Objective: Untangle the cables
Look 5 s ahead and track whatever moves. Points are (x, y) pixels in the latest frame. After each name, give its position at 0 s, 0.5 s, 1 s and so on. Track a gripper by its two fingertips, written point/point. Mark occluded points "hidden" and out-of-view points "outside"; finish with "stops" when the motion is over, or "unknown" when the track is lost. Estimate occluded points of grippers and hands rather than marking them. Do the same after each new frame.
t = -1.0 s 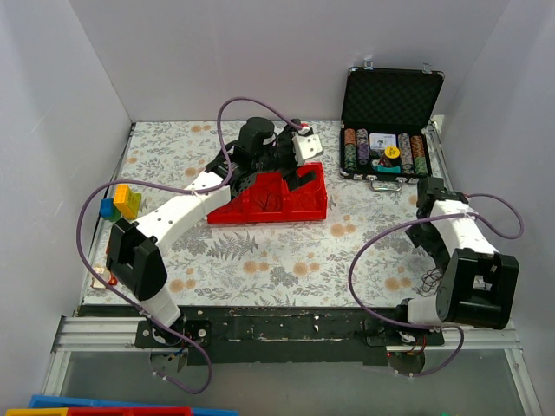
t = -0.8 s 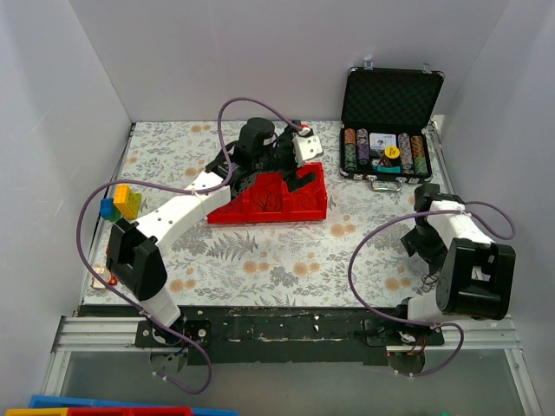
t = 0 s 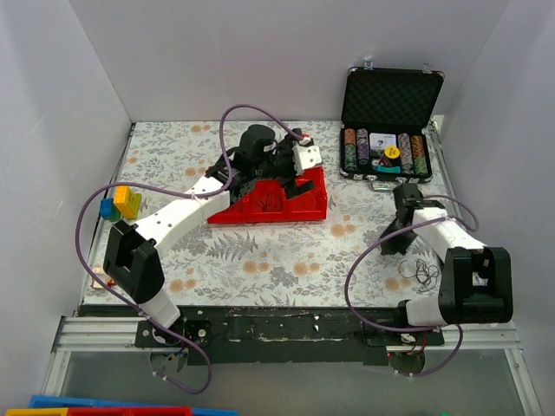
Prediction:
thin black tangled cable: (421, 274) (414, 270) (413, 270) (395, 266) (363, 258) (352, 257) (349, 255) (332, 240) (308, 206) (291, 186) (269, 182)
robot's left gripper: (307, 153)/(315, 186) (302, 156)/(310, 190) (302, 164)/(308, 197) (302, 164)/(308, 197) (291, 170)/(299, 204) (279, 185)/(287, 219) (279, 187)/(287, 220) (281, 193)/(287, 226) (279, 195)/(288, 227) (229, 178)/(251, 197) (216, 171)/(240, 184)
robot's right gripper: (383, 253)/(383, 253) (376, 224)/(390, 233) (402, 251)/(421, 267) (396, 268)/(396, 268) (321, 236)/(321, 236) (316, 216)/(334, 223) (350, 251)/(366, 258) (340, 239)/(340, 239) (320, 199)/(320, 199) (302, 175)/(302, 175) (272, 174)/(272, 174)

